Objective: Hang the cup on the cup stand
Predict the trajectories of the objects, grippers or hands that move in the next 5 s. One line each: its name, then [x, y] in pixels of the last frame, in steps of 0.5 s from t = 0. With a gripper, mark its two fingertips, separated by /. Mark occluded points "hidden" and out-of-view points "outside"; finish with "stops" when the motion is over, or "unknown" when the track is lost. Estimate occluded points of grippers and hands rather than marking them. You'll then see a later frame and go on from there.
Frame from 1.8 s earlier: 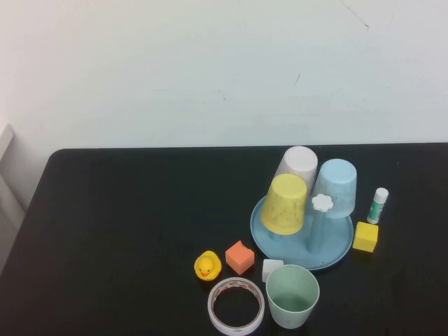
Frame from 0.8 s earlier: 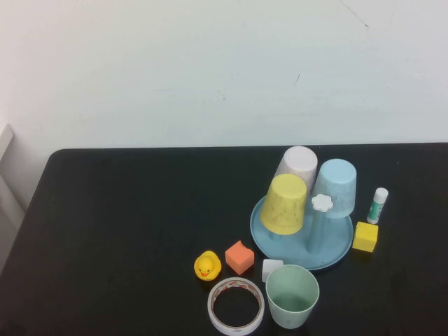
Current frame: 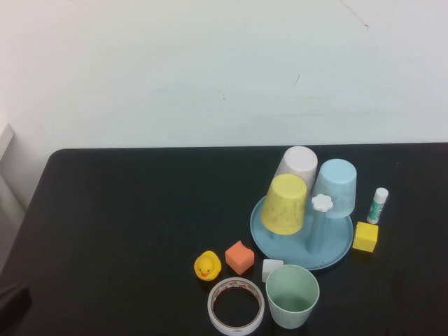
green plastic cup: [292, 295] [292, 295] [292, 295] [292, 295] [289, 293] [282, 272] [255, 242] [217, 213] [238, 239] [230, 220] [222, 202]
robot's left gripper: [20, 291]/[20, 291] [80, 268]/[80, 268] [203, 248]/[204, 249] [259, 267]/[292, 288] [275, 284]/[280, 287] [280, 245]/[281, 245] [211, 242]/[212, 243] [187, 198]/[188, 198] [222, 230]/[222, 230] [216, 224]/[217, 224] [202, 186]/[203, 186]

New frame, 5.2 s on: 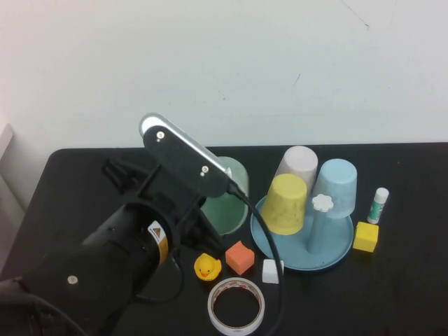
green plastic cup: [218, 195] [250, 181] [244, 182] [243, 185] [244, 189] [246, 193] [247, 194] [247, 193] [248, 194] [254, 198] [260, 200]
robot's left gripper: [197, 173]/[198, 174] [223, 150]/[223, 150] [226, 155]/[227, 156] [227, 156]/[228, 157] [239, 157]/[239, 157] [237, 160]/[237, 160] [237, 167]/[237, 168] [237, 167]/[237, 169] [238, 167]/[242, 176] [237, 159]/[251, 189] [238, 160]/[255, 190]
robot's right gripper: outside [405, 292]/[405, 292] [352, 178]/[359, 213] [276, 166]/[288, 207] [251, 155]/[263, 203] [244, 157]/[257, 206] [244, 165]/[259, 207] [244, 165]/[260, 203] [244, 165]/[261, 197] [244, 173]/[263, 200] [247, 171]/[266, 197]

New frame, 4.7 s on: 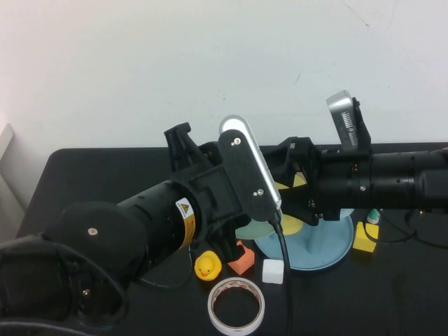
green plastic cup: [256, 200] [262, 200] [271, 195] [272, 184] [273, 173] [302, 153] [337, 130] [345, 151] [396, 136] [372, 101] [352, 119]
robot's left gripper: [237, 157]/[252, 187] [239, 162]/[256, 192] [246, 168]/[265, 198] [198, 161]/[200, 162] [115, 300]/[115, 300] [19, 302]/[19, 302] [12, 301]/[12, 301] stops
robot's right gripper: [244, 172]/[263, 199] [249, 170]/[269, 196] [259, 168]/[280, 192] [262, 169]/[284, 185] [264, 170]/[284, 152] [303, 142]/[324, 116] [342, 130]/[351, 99] [342, 158]/[348, 122] [376, 124]/[414, 116] [361, 73]/[402, 58] [328, 149]/[362, 132]

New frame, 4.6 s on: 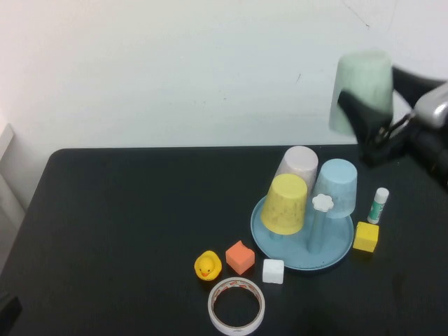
green plastic cup: [363, 94] [349, 125] [335, 156] [325, 183] [326, 199] [325, 222] stops
robot's right gripper: [348, 93]/[388, 73] [327, 155]/[360, 138] [317, 178]/[347, 157] [308, 187]/[337, 166] [306, 191]/[338, 171] [352, 184]/[362, 178] [431, 188]/[431, 188] outside outside outside outside

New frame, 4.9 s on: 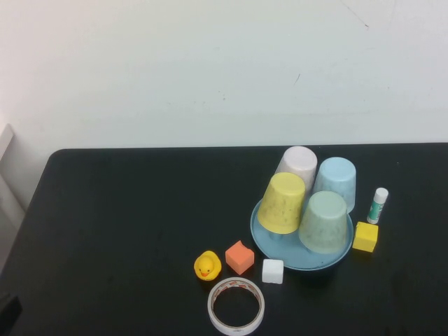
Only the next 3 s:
robot's left gripper: [12, 302]/[12, 302] [12, 302]/[12, 302] [3, 316]/[3, 316] outside outside outside outside

